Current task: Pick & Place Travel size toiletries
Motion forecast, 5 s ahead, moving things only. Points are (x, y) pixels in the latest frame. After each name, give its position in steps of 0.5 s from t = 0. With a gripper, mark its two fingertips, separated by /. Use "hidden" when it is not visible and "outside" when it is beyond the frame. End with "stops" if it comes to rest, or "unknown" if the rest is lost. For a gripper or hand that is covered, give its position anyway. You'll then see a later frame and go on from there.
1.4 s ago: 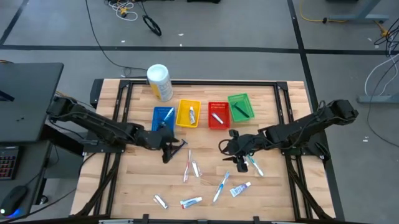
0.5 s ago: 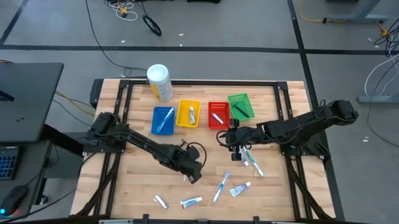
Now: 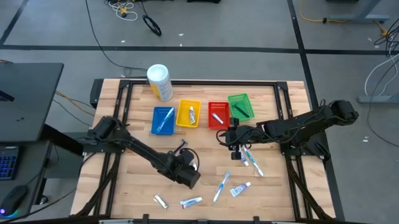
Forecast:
robot's left gripper: (186, 164)/(191, 168) (183, 165)/(188, 169) (183, 167)/(187, 170) (183, 167)/(184, 169) (172, 155)/(173, 156) (164, 122)/(166, 123) (170, 118)/(172, 119) (167, 120)/(169, 121) (165, 124)/(168, 127) (154, 114)/(159, 119) (161, 120)/(166, 126)

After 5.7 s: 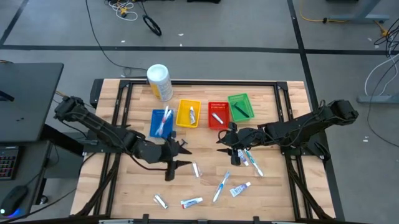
robot's left gripper: (192, 154)/(192, 162) (196, 169)/(196, 177) (199, 185)/(200, 193) (196, 195)/(197, 204) (196, 198)/(196, 206) (197, 197)/(197, 205) (196, 198)/(197, 206) (196, 197)/(196, 205) (196, 200)/(196, 208) (197, 199)/(196, 207) (191, 197)/(188, 203)

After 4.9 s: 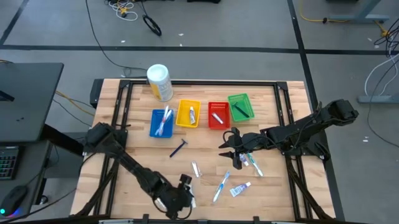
robot's left gripper: (193, 197)/(190, 205) (193, 196)/(188, 204) (198, 197)/(191, 206) (195, 196)/(190, 205) (196, 195)/(195, 200) (198, 185)/(198, 190) (196, 150)/(198, 154) (192, 108)/(196, 111) (187, 106)/(191, 109) (186, 107)/(192, 112) (197, 112)/(201, 118)

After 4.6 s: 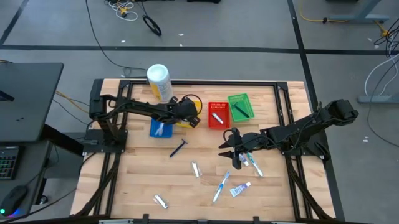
robot's left gripper: (188, 107)/(194, 112) (198, 117)/(202, 124) (203, 151)/(204, 160) (201, 162)/(201, 171) (200, 164)/(199, 173) (176, 192)/(173, 201) (164, 198)/(160, 210) (166, 197)/(161, 209) (167, 198)/(162, 209) (167, 196)/(165, 202) (184, 174)/(184, 178)
robot's right gripper: (219, 154)/(219, 148) (222, 158)/(221, 151) (222, 163)/(222, 155) (221, 160)/(222, 151) (221, 160)/(222, 151) (222, 162)/(222, 154) (222, 161)/(222, 152) (220, 157)/(221, 148) stops

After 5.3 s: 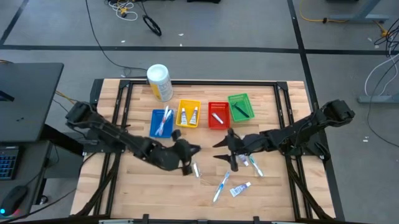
silver nail clipper: hidden hidden hidden (213, 133) (213, 132) (217, 124) (222, 115) (218, 120) (217, 124) stops
robot's left gripper: (198, 148)/(199, 151) (214, 135)/(215, 138) (215, 132)/(215, 136) (214, 130)/(215, 134) (212, 129)/(213, 134) (204, 121)/(207, 129) (202, 123)/(205, 130) (202, 123)/(206, 130) (202, 123)/(205, 130) (200, 131)/(203, 138) (179, 146)/(182, 151)
robot's right gripper: (214, 156)/(213, 147) (206, 147)/(207, 138) (205, 140)/(206, 133) (205, 138)/(205, 135) (205, 138)/(205, 135) (214, 130)/(214, 127) (220, 119)/(221, 118) (221, 121)/(223, 118) (219, 120)/(222, 116) (221, 132)/(222, 126) (220, 136)/(222, 131)

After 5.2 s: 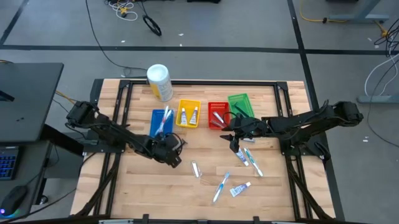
dark blue razor: (178, 148) (178, 148) (178, 148) (178, 148) (178, 148) (179, 149) (192, 145) (207, 140) (223, 135) stops
robot's left gripper: (177, 146)/(180, 151) (179, 146)/(182, 151) (178, 155)/(180, 159) (173, 149)/(177, 155) (171, 149)/(175, 155) (174, 153)/(175, 155) (190, 152)/(190, 153) (212, 136)/(213, 137) (219, 138)/(220, 139) stops
robot's right gripper: (220, 136)/(222, 131) (220, 136)/(222, 130) (220, 136)/(222, 130) (220, 136)/(222, 131) (219, 137)/(221, 131) (219, 137)/(220, 131) (218, 144)/(219, 138) (226, 144)/(228, 137) (219, 140)/(220, 132) (219, 137)/(220, 133) (220, 136)/(220, 134)

